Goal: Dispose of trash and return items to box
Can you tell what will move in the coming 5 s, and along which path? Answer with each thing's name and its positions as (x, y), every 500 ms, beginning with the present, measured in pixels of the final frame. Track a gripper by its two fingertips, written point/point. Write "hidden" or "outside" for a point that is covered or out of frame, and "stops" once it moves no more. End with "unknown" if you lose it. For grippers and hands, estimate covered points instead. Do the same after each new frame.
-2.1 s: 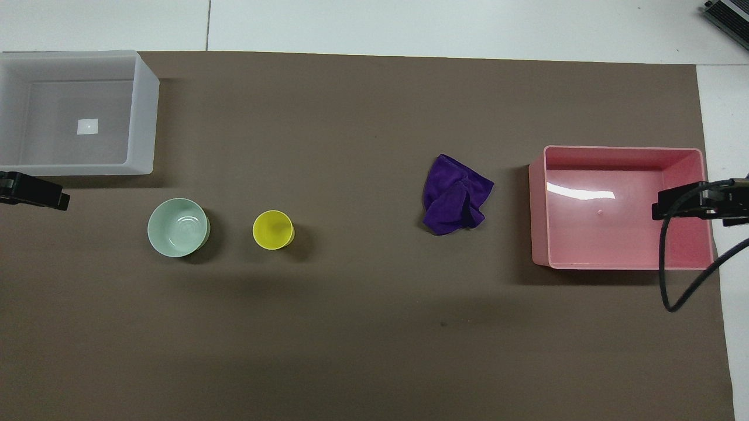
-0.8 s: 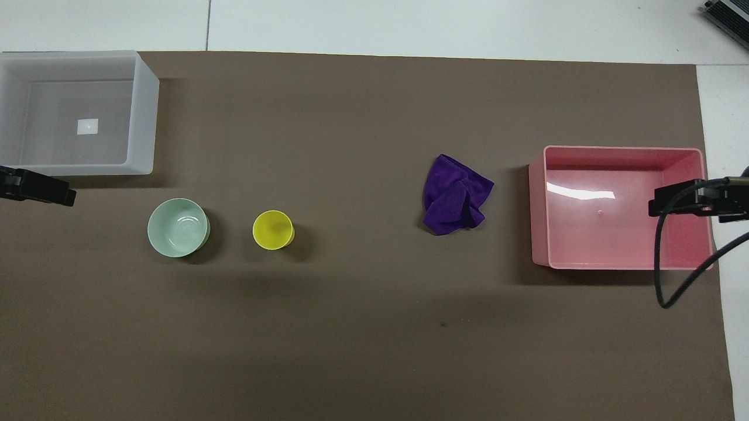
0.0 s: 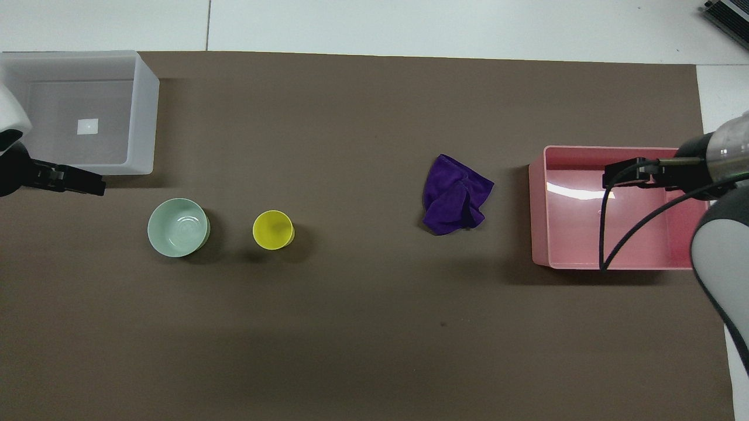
pale green bowl: (178, 227) (178, 227) (178, 227) (178, 227) (178, 227) (179, 227) (180, 224) (161, 202) (114, 155) (80, 111) (67, 93)
crumpled purple cloth: (455, 194) (455, 194) (455, 194) (455, 194) (457, 194) (481, 184) (554, 176) (615, 181) (606, 201) (593, 209) (593, 209)
robot's left gripper: (96, 182)/(37, 175) (126, 189)/(74, 182) (152, 209)/(106, 203) (164, 220)/(121, 215) (170, 222)/(127, 220) (166, 225)/(142, 225) (155, 224)/(154, 224) (132, 201)/(131, 201) (81, 155)/(80, 155) (41, 108)/(40, 108) (32, 93)/(31, 93)
robot's right gripper: (665, 183)/(606, 181) (568, 157)/(518, 158) (480, 163)/(438, 165) (470, 184)/(431, 187) (460, 192)/(448, 193) (480, 180)/(475, 180) (562, 169)/(557, 169) (626, 179)/(621, 179) (610, 201)/(605, 201) (626, 198)/(595, 198) (672, 191)/(621, 190)

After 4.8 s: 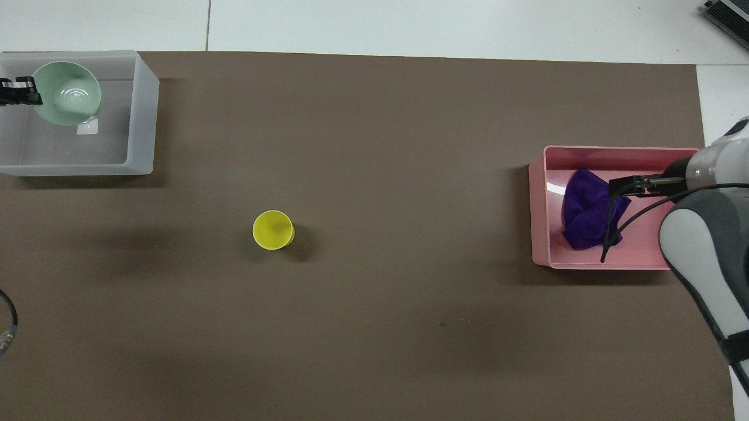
pale green bowl: (67, 92) (69, 96) (82, 109) (84, 114) stops
robot's left gripper: (32, 93)/(31, 93) (37, 95)/(36, 95) (51, 109)/(50, 109) (55, 114)/(52, 114) (62, 107)/(26, 112) (80, 106)/(30, 108) (135, 141)/(86, 139) (233, 172)/(187, 170) (263, 209)/(219, 204) (275, 224)/(232, 219) (265, 224)/(249, 223)
robot's right gripper: (659, 190)/(610, 191) (697, 196)/(640, 190) (748, 207)/(681, 196) (748, 207)/(680, 196) (733, 206)/(666, 198) (730, 212)/(663, 204) stops

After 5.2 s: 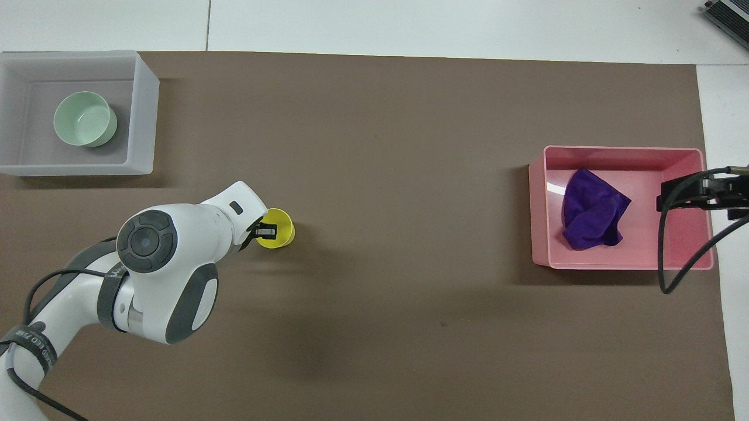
yellow cup: (274, 228) (260, 213) (179, 164) (79, 123) (50, 114) (57, 118) (69, 125) (74, 131) stops
robot's left gripper: (258, 223)/(257, 223) (253, 217)/(252, 217) (169, 160)/(168, 160) (48, 122)/(46, 122) (12, 105)/(11, 106) (37, 116)/(36, 116) (43, 123)/(42, 123) (51, 131)/(50, 131) (60, 125)/(37, 132) (65, 114)/(20, 120) (104, 134)/(59, 134)

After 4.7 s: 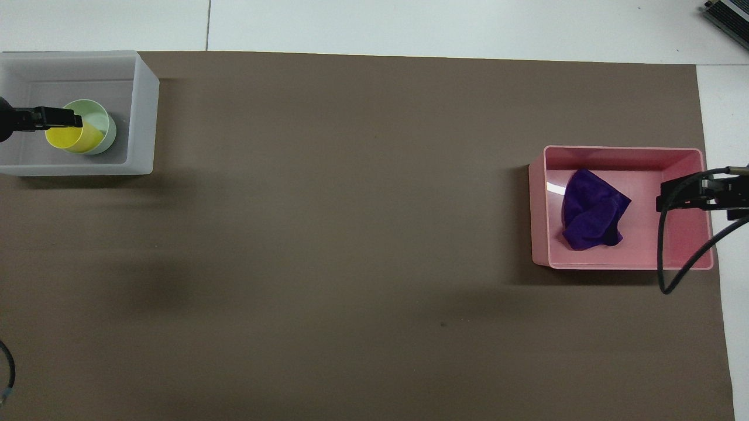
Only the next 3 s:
robot's left gripper: (74, 115)/(29, 119) (115, 142)/(69, 140) (121, 177)/(70, 167) (95, 178)/(36, 163) (81, 176)/(20, 161) (77, 185)/(15, 174) (68, 182)/(2, 178)

